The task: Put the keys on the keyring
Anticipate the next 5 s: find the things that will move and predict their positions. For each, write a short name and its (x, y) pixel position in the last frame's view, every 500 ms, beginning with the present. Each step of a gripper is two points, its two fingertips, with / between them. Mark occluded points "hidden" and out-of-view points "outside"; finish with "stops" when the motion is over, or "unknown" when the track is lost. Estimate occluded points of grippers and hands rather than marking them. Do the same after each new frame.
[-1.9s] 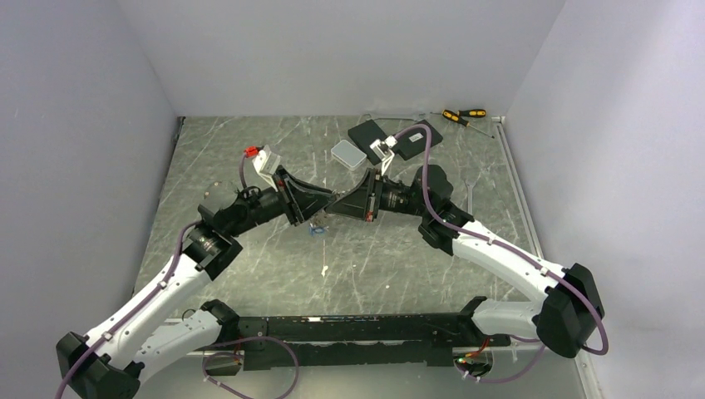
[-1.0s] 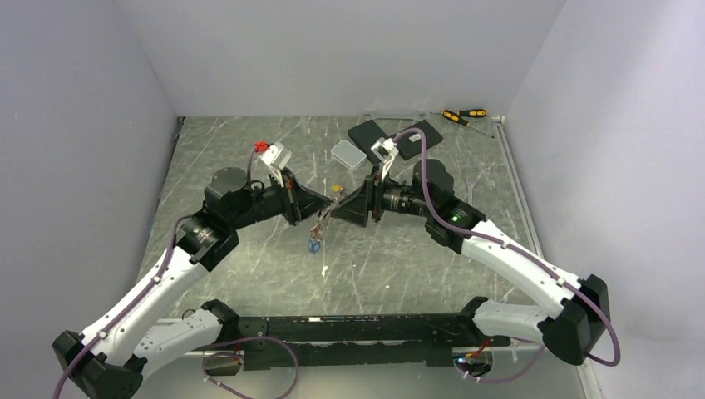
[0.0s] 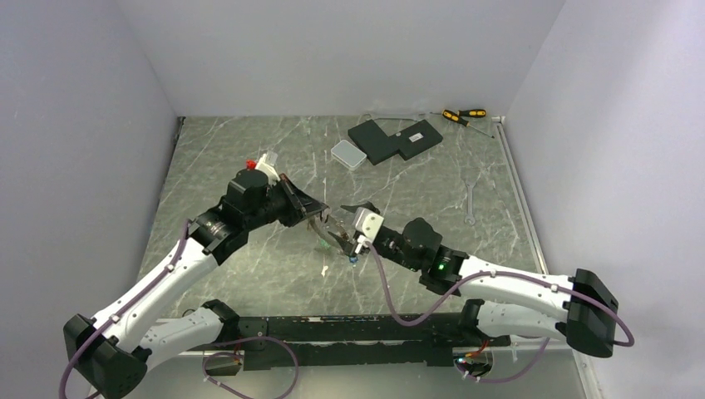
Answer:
large metal keyring with tagged keys: (334, 233) (329, 223) (329, 230) (326, 231) (323, 230) (324, 231) (330, 232) (330, 242) stops
robot's left gripper: (324, 205)/(324, 205) (325, 202)/(325, 202) (323, 203)/(323, 203) (319, 204)/(319, 204) (317, 206)/(317, 206) (310, 211)/(314, 202) (291, 210)/(306, 207) (316, 223)/(319, 239) (322, 228)/(322, 237) (323, 227)/(324, 239) (325, 228)/(325, 228)
robot's right gripper: (328, 231)/(340, 207) (324, 224)/(332, 207) (322, 222)/(331, 206) (317, 221)/(325, 207) (318, 213)/(319, 212) (319, 214)/(319, 213) (328, 215)/(328, 214) (333, 218)/(333, 217) (332, 228)/(332, 227) (330, 225)/(331, 224) (327, 223)/(327, 223)

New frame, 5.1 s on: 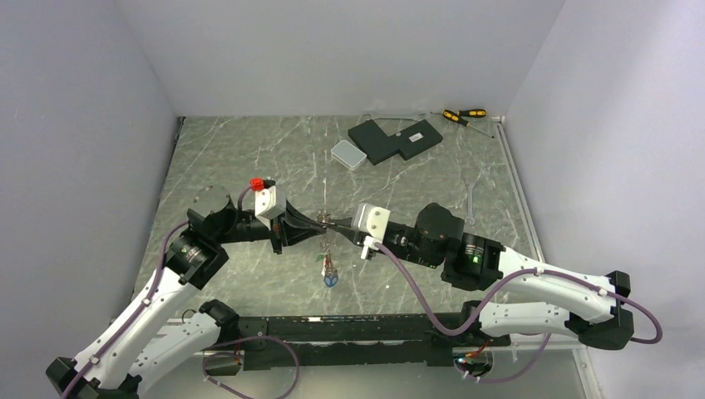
large metal keyring with tagged keys: (327, 242) (324, 240) (327, 235) (327, 236) (322, 237) (322, 232) (329, 262) (320, 254) (342, 264) (342, 254) (340, 246)
robot's left gripper: (325, 228)/(325, 228) (321, 222)/(321, 222) (322, 217)/(322, 217) (322, 215)/(322, 215) (319, 211)/(319, 211) (317, 208)/(317, 208) (302, 200)/(302, 200) (300, 199)/(305, 215) (321, 227)/(321, 242) (326, 227)/(326, 245) (334, 219)/(335, 231)
robot's right gripper: (328, 223)/(328, 222) (342, 222)/(342, 221) (347, 217)/(347, 216) (336, 222)/(336, 221) (334, 223)/(335, 222) (331, 224)/(331, 223) (326, 236)/(326, 236) (331, 234)/(332, 233) (336, 237)/(336, 236) (338, 222)/(338, 222) (336, 222)/(337, 221)

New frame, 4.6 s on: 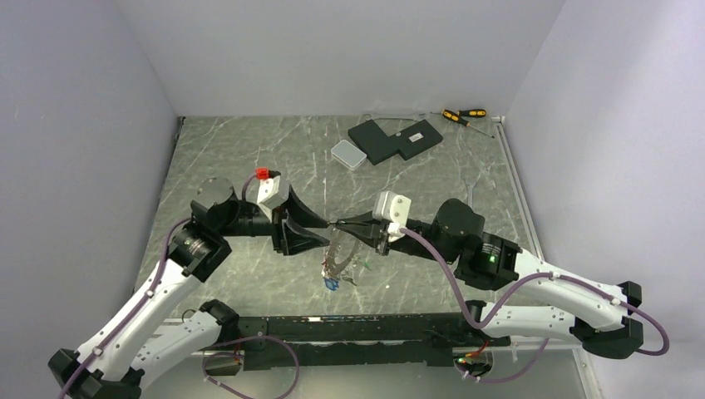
large metal keyring with tagged keys: (343, 251) (338, 244) (334, 238) (339, 234) (328, 228) (329, 229) (335, 237) (341, 249) (338, 244) stops
robot's left gripper: (329, 225)/(329, 241) (335, 222)/(335, 227) (334, 223)/(334, 223) (334, 214)/(334, 214) (328, 203)/(328, 203) (327, 203)/(327, 203) (324, 206)/(324, 206) (320, 200)/(320, 200) (319, 201)/(323, 216) (322, 217)/(324, 237) (332, 218)/(332, 230)
robot's right gripper: (336, 222)/(337, 221) (337, 221)/(337, 220) (346, 217)/(346, 216) (353, 220)/(354, 219) (351, 214)/(351, 213) (344, 209)/(344, 208) (335, 198)/(335, 198) (342, 225)/(342, 224) (345, 221)/(345, 220) (343, 212)/(344, 211) (340, 216)/(341, 215)

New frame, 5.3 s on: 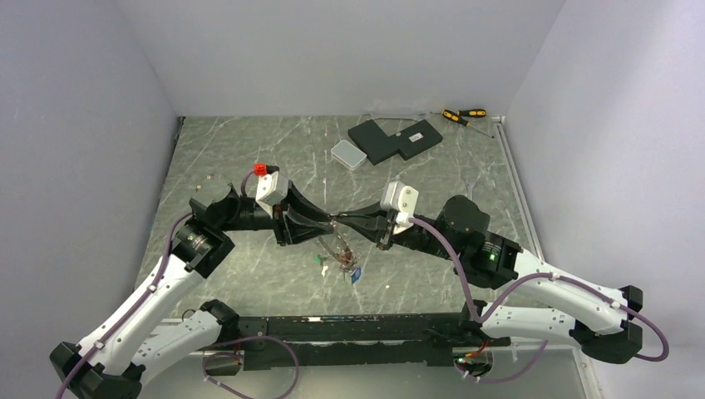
large metal keyring with tagged keys: (336, 244) (334, 243) (330, 241) (325, 238) (319, 234) (326, 219) (321, 213) (303, 218) (312, 238) (319, 257) (319, 258)
robot's left gripper: (333, 219)/(333, 229) (332, 223)/(332, 223) (330, 218)/(330, 218) (325, 207)/(325, 207) (322, 204)/(322, 204) (308, 191)/(319, 224) (269, 198)/(296, 224) (210, 201)/(249, 211) stops
robot's right gripper: (338, 215)/(338, 214) (337, 214)/(337, 213) (348, 214)/(348, 213) (350, 213)/(350, 213) (342, 209)/(342, 208) (345, 195)/(345, 194) (321, 180)/(321, 179) (286, 195)/(286, 195) (307, 244)/(307, 244) (316, 277)/(316, 276) (310, 300)/(312, 272)

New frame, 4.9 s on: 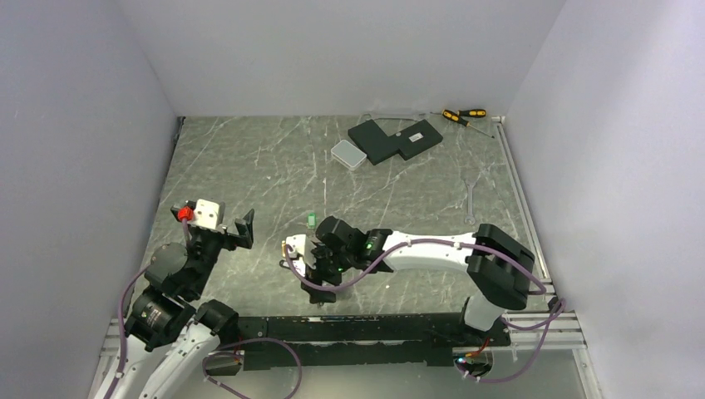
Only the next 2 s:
robot's right gripper: (311, 301)/(313, 273) (307, 266)/(317, 230) (349, 207)/(382, 186) (374, 201)/(411, 189) (376, 204)/(412, 193)

